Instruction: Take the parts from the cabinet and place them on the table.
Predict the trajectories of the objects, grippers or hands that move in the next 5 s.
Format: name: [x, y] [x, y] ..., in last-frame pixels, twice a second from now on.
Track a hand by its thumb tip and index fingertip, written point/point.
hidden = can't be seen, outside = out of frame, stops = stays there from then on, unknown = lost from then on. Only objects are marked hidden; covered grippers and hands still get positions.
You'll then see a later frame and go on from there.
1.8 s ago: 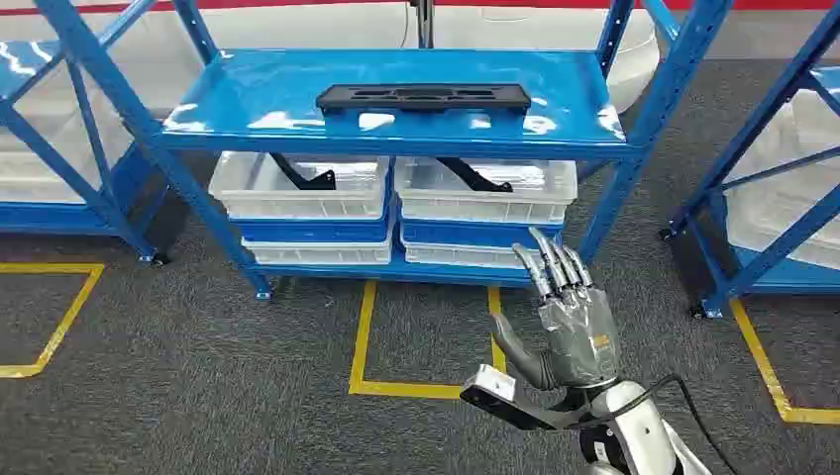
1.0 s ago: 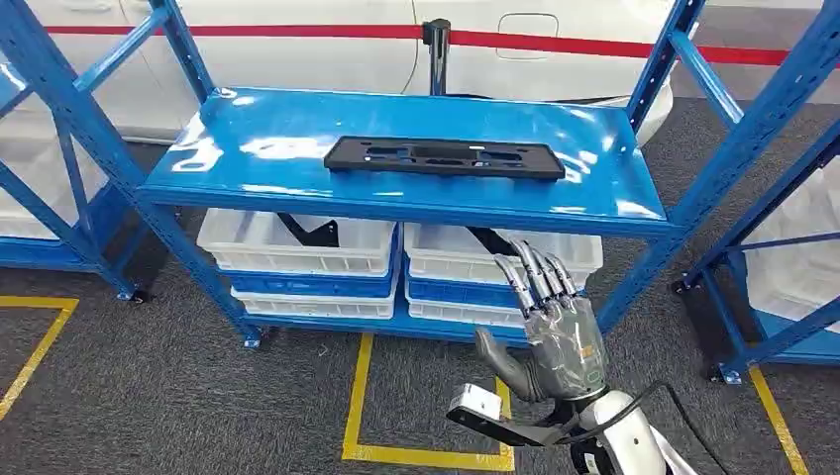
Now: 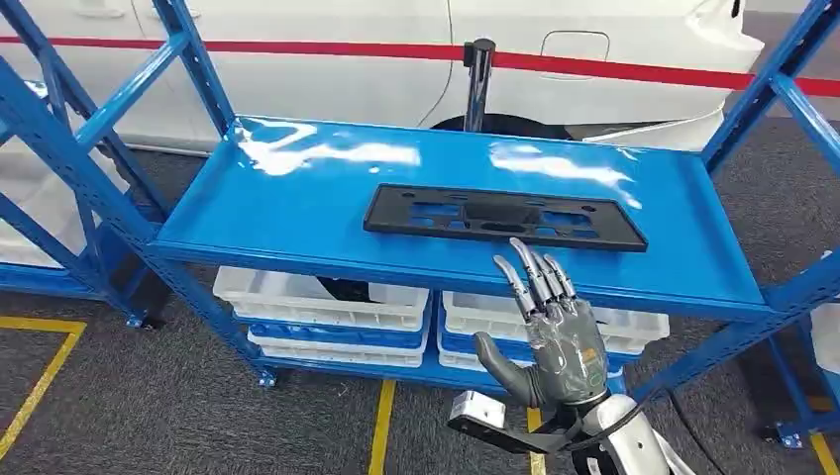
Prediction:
black license plate holder: [503, 218] [472, 250] [469, 270] [446, 279] [438, 282] [436, 284] [452, 289] [448, 306] [415, 256] [702, 171] [709, 295]
right robot hand: [479, 335]/[497, 257] [470, 339]/[488, 262] [470, 344]/[472, 273] [473, 348]/[466, 282] [487, 347]/[477, 283] [503, 344]/[490, 282] [544, 327]/[536, 273] [560, 319]/[556, 283] [568, 290]/[581, 257] [595, 282]/[617, 243] [581, 345]/[610, 302]

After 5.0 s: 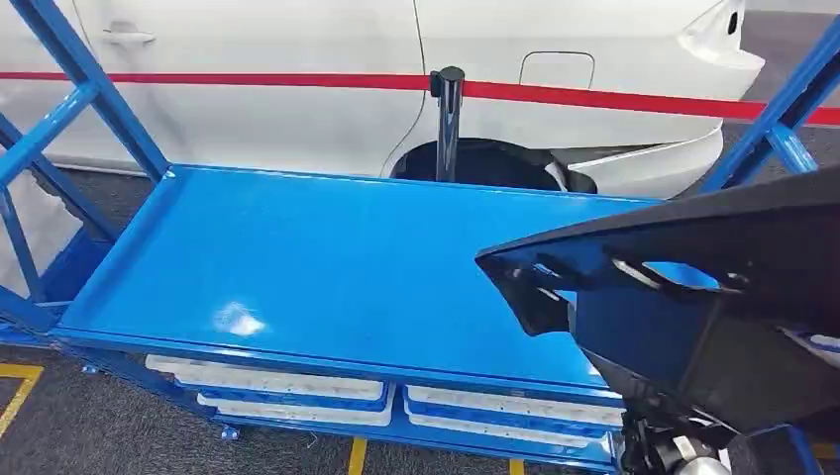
black license plate holder: [709, 295] [706, 257] [703, 219] [702, 189] [713, 194] [742, 197] [753, 202] [759, 208] [768, 210] [777, 210] [781, 212]
right robot hand: [581, 345]/[610, 302] [578, 336]/[608, 292] [574, 328]/[605, 282] [578, 313]/[609, 269] [613, 315]/[642, 271] [649, 310]/[676, 266] [662, 312]/[688, 268] [669, 316]/[694, 272] [675, 318]/[700, 273] [680, 316]/[706, 272] [684, 316]/[710, 272]

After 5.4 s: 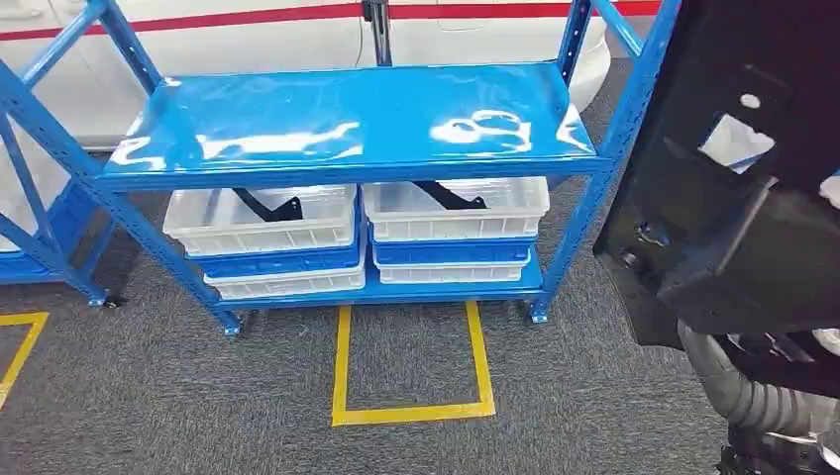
black license plate holder: [781, 217] [786, 217] [791, 217] [794, 217] [797, 214] [802, 211] [805, 214] [807, 217] [808, 217] [810, 218] [806, 223]
right robot hand: [685, 319]/[711, 274] [687, 317]/[713, 273] [689, 316]/[714, 272] [690, 315]/[715, 272] [690, 311]/[716, 269] [695, 305]/[720, 265] [703, 305]/[727, 266] [712, 306]/[734, 267] [716, 307]/[739, 268] [717, 309]/[739, 268] [698, 321]/[722, 277]

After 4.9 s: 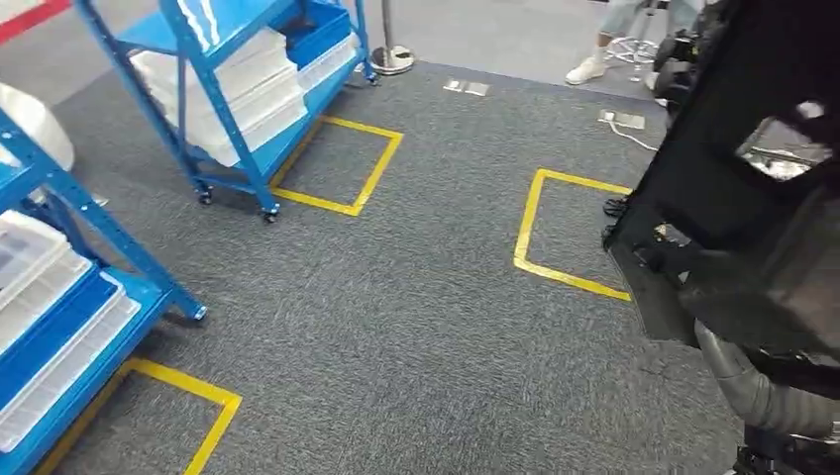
black license plate holder: [807, 223] [801, 223] [790, 223] [786, 221] [782, 218] [777, 220] [776, 219] [770, 220] [766, 219] [755, 221] [755, 217]
right robot hand: [701, 321]/[725, 277] [685, 321]/[710, 277] [677, 329]/[702, 285] [674, 332]/[699, 287] stops

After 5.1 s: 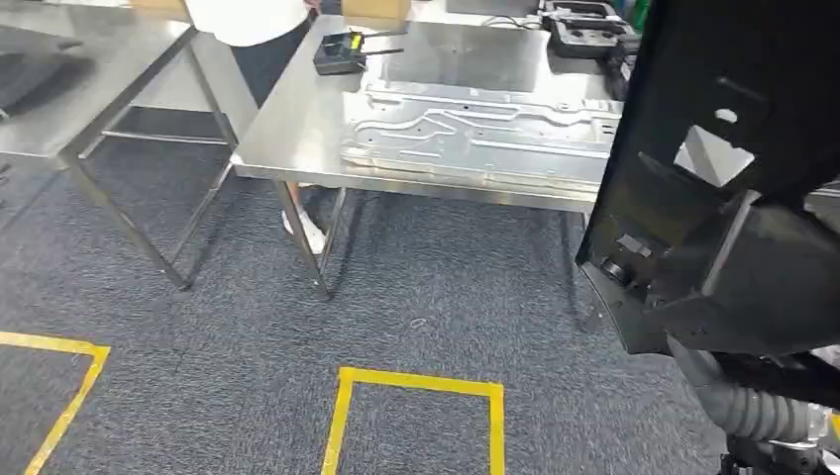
black license plate holder: [755, 217] [754, 218] [752, 219] [751, 216] [748, 213] [746, 209] [748, 205] [745, 203] [742, 230] [709, 282] [525, 394]
right robot hand: [671, 335]/[696, 290] [669, 336]/[694, 292] [668, 338]/[693, 293] [667, 337]/[692, 293] [668, 337]/[693, 293] [668, 337]/[693, 292] [669, 335]/[694, 290] [668, 333]/[693, 289] [667, 344]/[682, 294] [656, 344]/[643, 289] [567, 339]/[549, 304]

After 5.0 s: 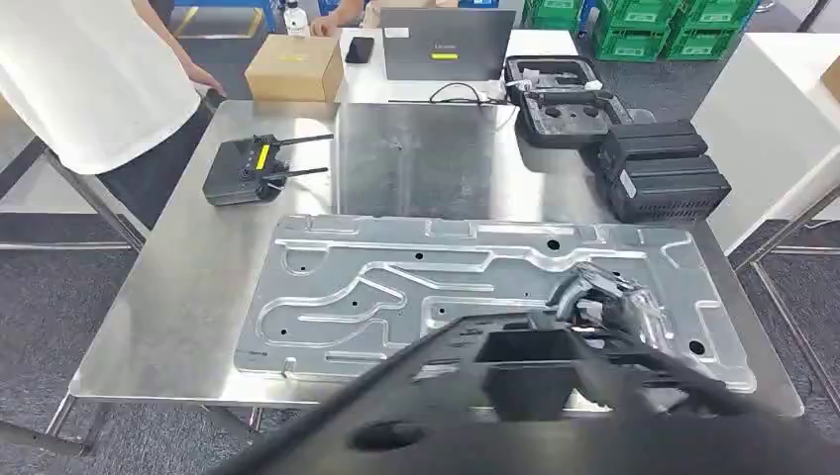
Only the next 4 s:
black license plate holder: [525, 394] [341, 365] [403, 282] [465, 199] [490, 186] [467, 190] [406, 256] [400, 311] [424, 333]
right robot hand: [567, 339]/[549, 304] [492, 319]/[479, 291] [529, 265]/[519, 235] [565, 212]/[559, 179] [584, 205]/[585, 165] [569, 205]/[576, 146] [507, 212]/[489, 164] [467, 208]/[456, 155] [475, 196]/[475, 132]

